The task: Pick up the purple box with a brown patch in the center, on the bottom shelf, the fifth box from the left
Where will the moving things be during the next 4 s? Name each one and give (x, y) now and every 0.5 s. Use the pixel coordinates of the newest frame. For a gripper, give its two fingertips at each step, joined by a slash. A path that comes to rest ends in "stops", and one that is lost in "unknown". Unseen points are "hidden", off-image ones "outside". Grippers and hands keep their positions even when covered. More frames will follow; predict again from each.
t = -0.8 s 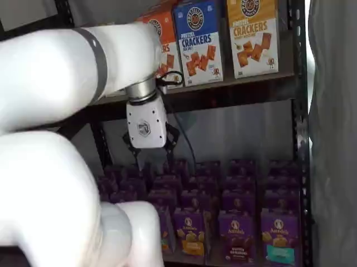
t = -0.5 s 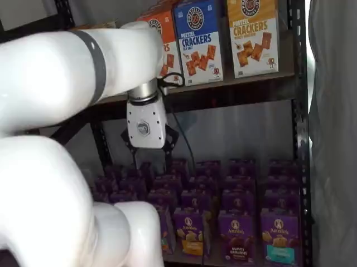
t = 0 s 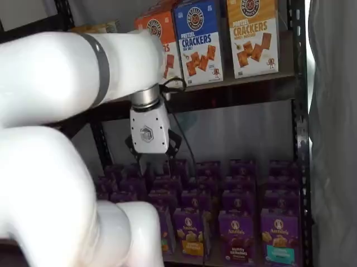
gripper: (145, 170)/(172, 170) (153, 181)/(179, 181) (161, 194)/(187, 195) (171, 207)/(196, 208) (179, 218)/(204, 219) (184, 224)/(208, 225) (189, 224)/(212, 225) (200, 219)/(223, 220) (209, 216)/(231, 216)

